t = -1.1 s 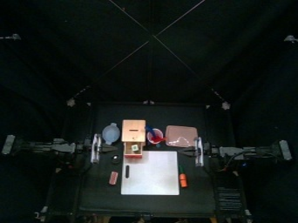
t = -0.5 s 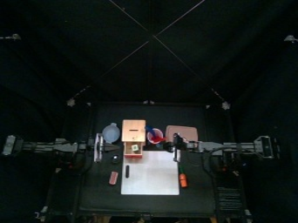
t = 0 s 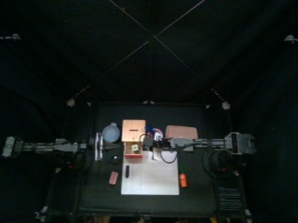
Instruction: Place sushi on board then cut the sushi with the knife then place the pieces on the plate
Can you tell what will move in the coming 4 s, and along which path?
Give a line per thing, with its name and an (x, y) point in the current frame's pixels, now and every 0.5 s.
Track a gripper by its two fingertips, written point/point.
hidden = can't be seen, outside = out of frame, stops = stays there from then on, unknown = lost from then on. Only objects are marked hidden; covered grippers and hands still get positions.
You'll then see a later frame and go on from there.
white sushi piece with green center: (135, 148) (135, 148) hidden hidden hidden hidden hidden hidden (154, 161)
robot's left gripper: (118, 146)/(118, 146) (117, 141)/(117, 141) stops
robot's right gripper: (145, 149)/(146, 147) (136, 151)/(136, 142) (134, 151)/(133, 142) (134, 152)/(134, 142) (135, 152)/(134, 143) (134, 151)/(133, 143) (134, 148)/(134, 139) (141, 148)/(141, 139) (153, 155)/(154, 147)

